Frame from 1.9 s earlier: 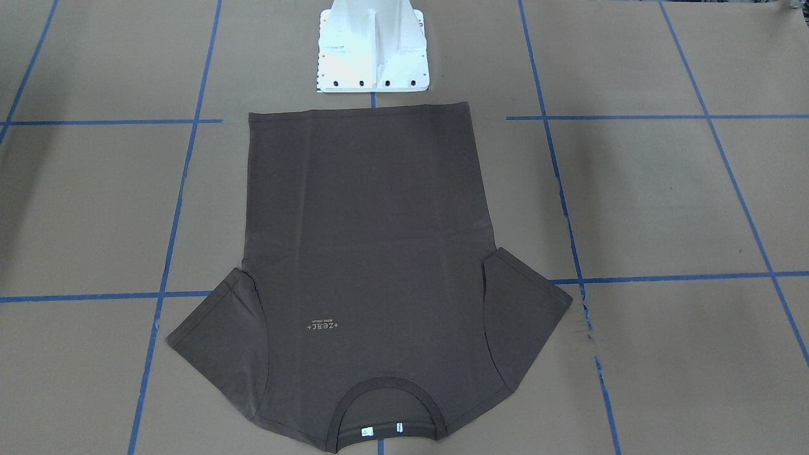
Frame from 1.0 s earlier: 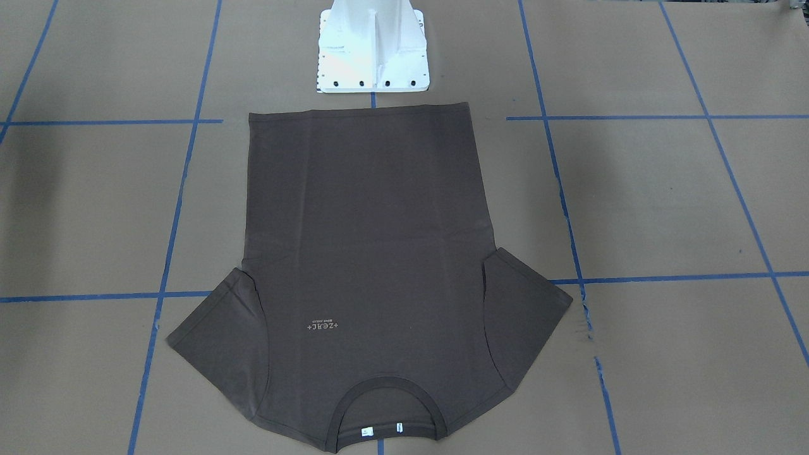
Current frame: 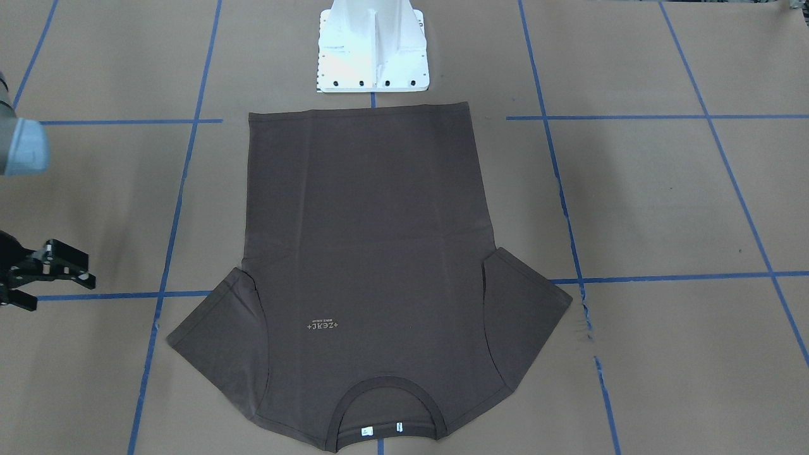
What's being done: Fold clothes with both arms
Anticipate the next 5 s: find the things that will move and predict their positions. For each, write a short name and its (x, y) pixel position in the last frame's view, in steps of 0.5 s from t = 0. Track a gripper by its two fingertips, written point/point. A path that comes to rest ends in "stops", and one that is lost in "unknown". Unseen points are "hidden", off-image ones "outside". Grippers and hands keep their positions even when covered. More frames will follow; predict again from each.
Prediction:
robot's right gripper: (93, 284)/(39, 304) (162, 329)/(110, 347) (204, 336)/(154, 351) (200, 339)/(151, 352) (201, 338)/(161, 348) (197, 341)/(178, 346) (201, 344)/(200, 344) (221, 346)/(220, 346) (286, 337)/(286, 337) (330, 317)/(315, 324) (355, 306)/(308, 320)

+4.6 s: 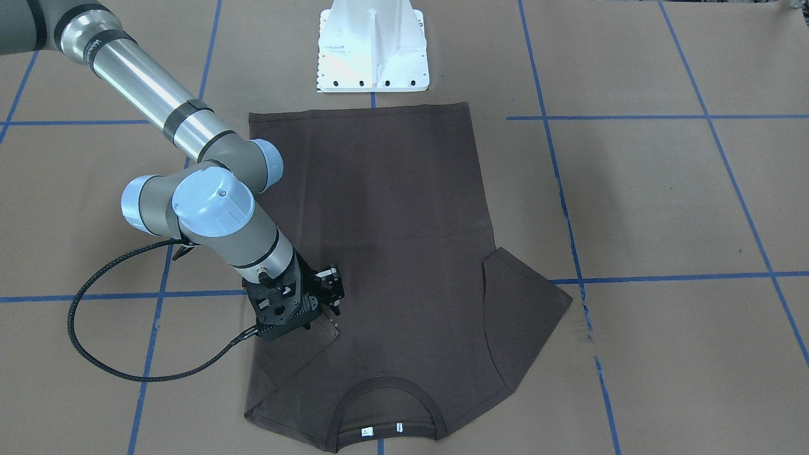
robot's left gripper: outside outside (780, 311)/(730, 305) (647, 316)/(604, 318) (585, 301)/(545, 306) (579, 300)/(541, 304) (581, 303)/(547, 308) (579, 306)/(549, 310) (568, 309)/(558, 310) (560, 306)/(559, 306) (522, 295)/(521, 295)
robot's right gripper: (336, 312)/(311, 325) (356, 304)/(307, 315) (310, 283)/(257, 287) (273, 260)/(222, 263) (274, 256)/(223, 260) (274, 253)/(223, 257) (274, 250)/(223, 254) (273, 250)/(222, 255) stops

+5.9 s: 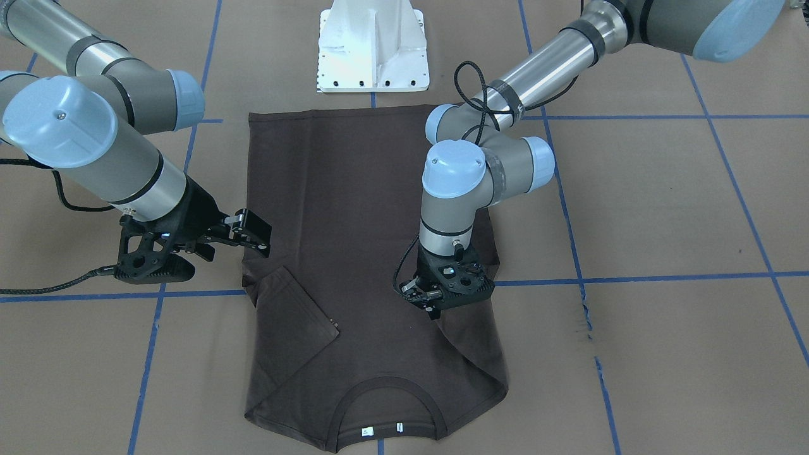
robot's left gripper: (434, 317)/(433, 317) (435, 309)/(411, 313) (461, 259)/(415, 263) (499, 204)/(451, 203) (502, 193)/(454, 191) (502, 189)/(453, 186) (504, 189)/(456, 187) (506, 190)/(458, 188) (513, 190)/(465, 190) (529, 163)/(488, 167) (486, 122)/(454, 133)
robot's right gripper: (266, 252)/(215, 256) (264, 253)/(214, 256) (265, 214)/(218, 216) (277, 148)/(237, 148) (270, 125)/(233, 125) (272, 121)/(237, 120) (266, 123)/(244, 122) (260, 122)/(251, 122) (259, 120)/(257, 120) (262, 113)/(261, 113) (257, 109)/(256, 110)

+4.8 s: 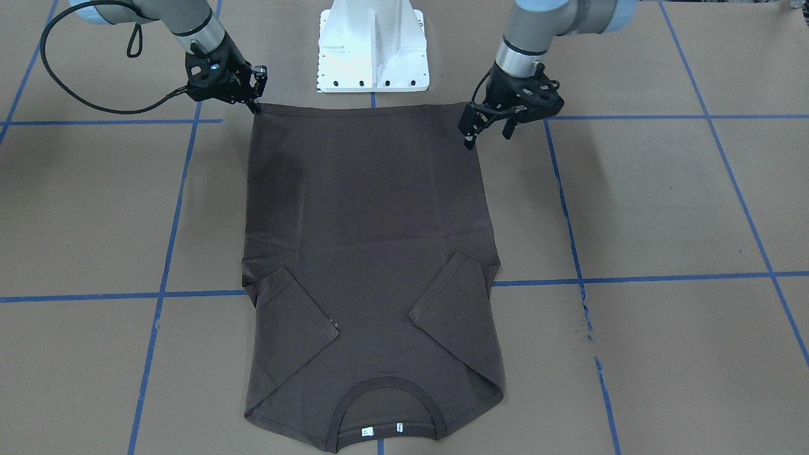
dark brown T-shirt: (372, 272) (372, 272) (372, 272) (372, 272) (372, 271) (372, 270) (370, 259) (364, 229) (365, 235) (365, 242) (366, 252)
robot's left gripper: (505, 141)/(469, 149) (480, 112)/(450, 124) (476, 103)/(451, 116) (474, 103)/(452, 114) (466, 108)/(459, 112) (461, 107)/(460, 108) (467, 85)/(466, 85) (459, 50)/(459, 50) (460, 47)/(459, 47) (487, 97)/(486, 98) (507, 167)/(506, 167)
robot's right gripper: (259, 111)/(257, 111) (258, 108)/(257, 109) (261, 107)/(260, 108) (261, 108)/(260, 108) (260, 109)/(259, 110) (261, 108)/(260, 109) (257, 89)/(256, 90) (246, 51)/(244, 52) (254, 72)/(253, 72) (245, 140)/(244, 141) (239, 216)/(238, 217)

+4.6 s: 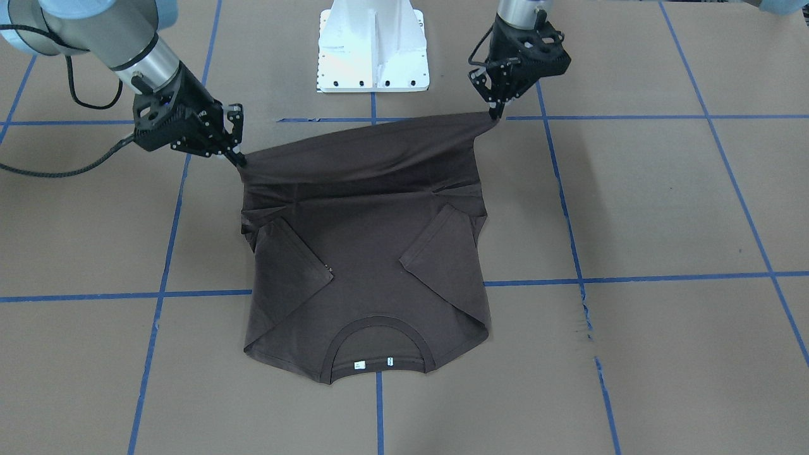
dark brown T-shirt: (365, 244) (366, 256) (366, 267) (367, 276) (369, 280) (370, 283) stops
robot's left gripper: (494, 117)/(493, 117) (510, 186)/(509, 186) (518, 243)/(517, 244) (521, 275)/(520, 275) (508, 292)/(507, 292) (516, 305)/(515, 305) (521, 318)/(520, 318) (517, 320)/(516, 321) (515, 320)/(512, 321) (533, 311)/(493, 322) (533, 307)/(487, 319)
robot's right gripper: (243, 162)/(241, 162) (232, 234)/(231, 235) (228, 282)/(227, 282) (227, 302)/(225, 302) (238, 317)/(236, 317) (238, 323)/(236, 323) (232, 338)/(230, 339) (234, 343)/(232, 343) (238, 341)/(229, 342) (254, 317)/(214, 324) (272, 253)/(229, 256)

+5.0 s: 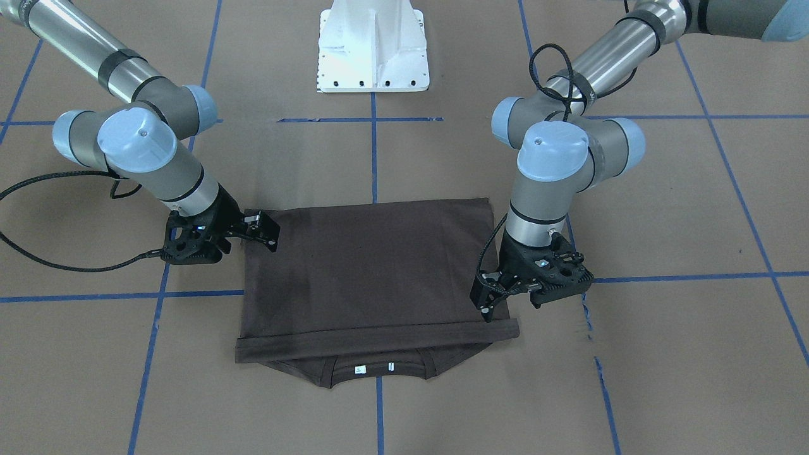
dark brown T-shirt: (372, 287) (372, 287) (372, 287) (366, 281) (347, 257) (327, 231) (298, 170) (289, 153) stops
robot's left gripper: (533, 307)/(487, 319) (534, 306)/(490, 318) (535, 306)/(490, 318) (535, 306)/(490, 318) (535, 306)/(490, 318) (537, 306)/(492, 318) (535, 298)/(491, 310) (499, 244)/(458, 254) (437, 154)/(403, 168) (424, 142)/(397, 155) (419, 147)/(401, 156)
robot's right gripper: (273, 249)/(230, 251) (270, 215)/(229, 217) (273, 212)/(233, 214) (266, 219)/(240, 221) (255, 215)/(254, 215) (240, 136)/(239, 137) (251, 44)/(248, 45) (279, 63)/(251, 69) (276, 94)/(239, 101) (275, 100)/(238, 108) (276, 100)/(238, 108)

